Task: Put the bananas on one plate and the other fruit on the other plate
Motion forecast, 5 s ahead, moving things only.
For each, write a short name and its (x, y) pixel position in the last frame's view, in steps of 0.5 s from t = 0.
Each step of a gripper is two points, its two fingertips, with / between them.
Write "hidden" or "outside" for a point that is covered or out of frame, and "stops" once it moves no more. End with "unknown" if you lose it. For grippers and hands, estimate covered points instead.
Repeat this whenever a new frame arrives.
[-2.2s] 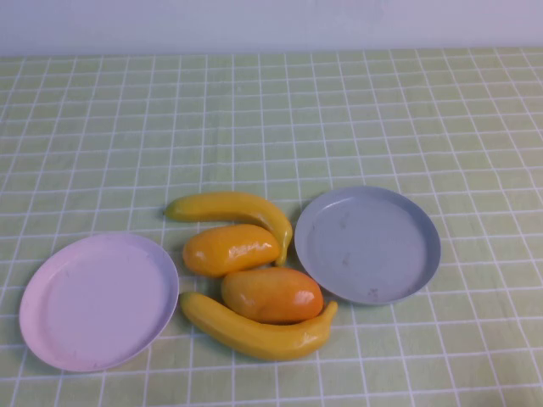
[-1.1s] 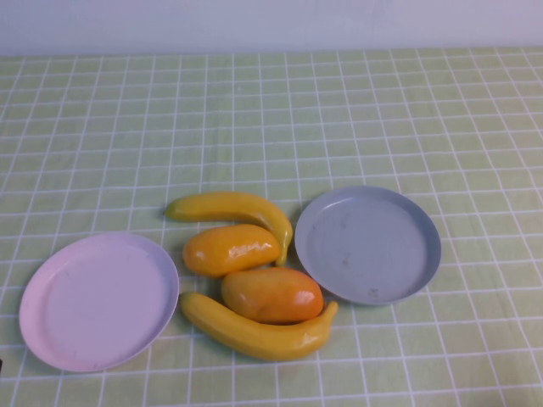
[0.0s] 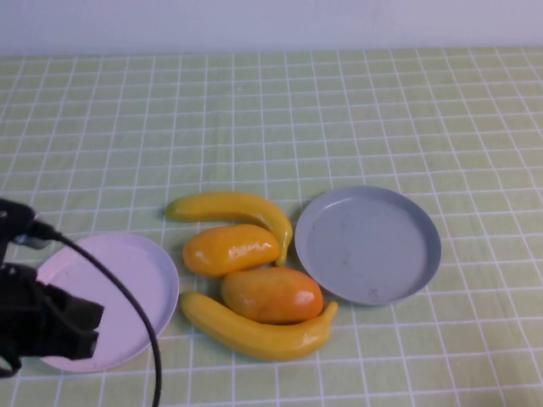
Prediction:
red-orange mango: (272, 295) (272, 295) (272, 295) (273, 292) (273, 291) (277, 274) (253, 247) (190, 250) (145, 270) (99, 291) (71, 303)
robot's left gripper: (91, 316)/(91, 316) (223, 275)/(223, 276) (264, 250)/(261, 301) (288, 262)/(284, 304) (287, 270)/(284, 311) (286, 271)/(283, 311) (271, 203)/(291, 239) (143, 196)/(178, 223) (62, 257)/(104, 270) (49, 257)/(99, 274) (161, 197)/(184, 240)

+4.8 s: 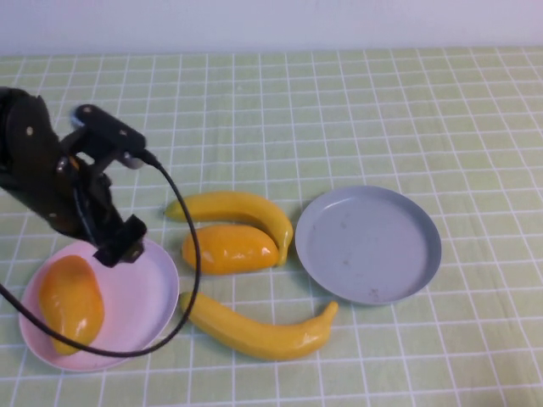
yellow-orange mango: (231, 249) (231, 249) (231, 249) (231, 249) (220, 200) (138, 250) (135, 287) (136, 309) (137, 303) stops
robot's left gripper: (92, 220)/(131, 252) (206, 206)/(214, 251) (228, 222)/(225, 266) (232, 239)/(230, 277) (227, 189)/(251, 220) (115, 257)/(162, 269) (112, 282)/(161, 295) (112, 266)/(153, 281) (87, 226)/(88, 226) (17, 281)/(18, 281) (0, 291)/(1, 291)

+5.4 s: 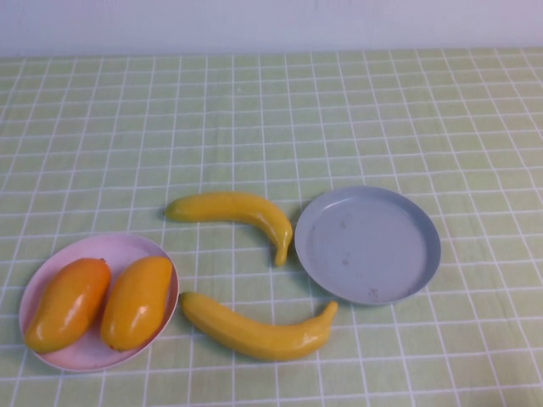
yellow banana: (258, 332) (258, 332) (258, 332) (258, 332) (258, 332) (258, 332) (258, 332) (258, 332) (278, 311) (328, 260) (378, 209)
robot's right gripper: outside outside outside outside outside outside (513, 327)/(513, 327) (328, 354)/(334, 326) (278, 365)/(278, 327) (281, 354)/(284, 327) (355, 231)/(375, 215)

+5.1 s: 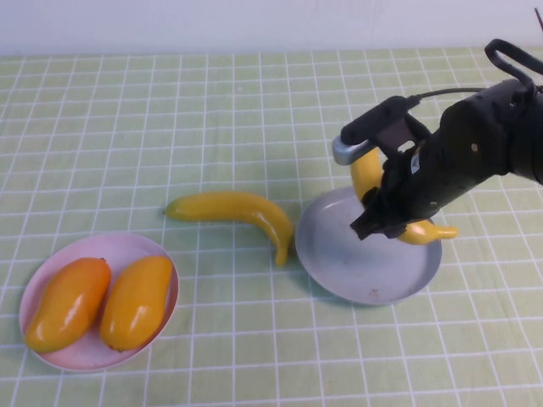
yellow banana: (388, 199) (389, 215) (388, 223) stops
yellow banana: (237, 215) (237, 215) (237, 215) (237, 215) (236, 215) (237, 213) (250, 199) (294, 198) (333, 228) (335, 236) (335, 236)
robot's right gripper: (372, 224)/(393, 210) (375, 246)/(396, 235) (361, 252)/(392, 239) (361, 204)/(398, 181) (245, 214)/(270, 183) (244, 231)/(262, 208) (246, 220)/(261, 204) (302, 210)/(325, 200) (343, 244)/(367, 236) (342, 224)/(386, 210) (445, 238)/(446, 238)

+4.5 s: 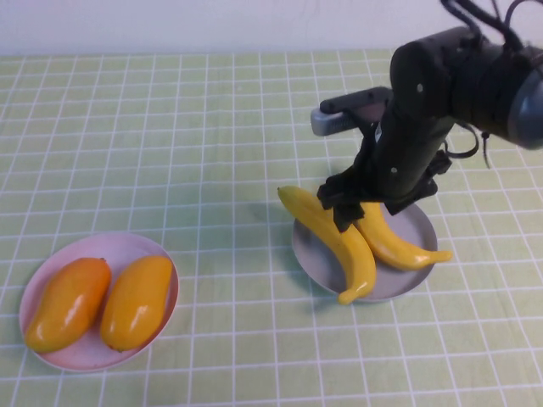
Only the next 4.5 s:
robot's right gripper: (342, 224)/(386, 210) (445, 238)/(446, 238) (505, 320)/(505, 320) outside outside outside stops

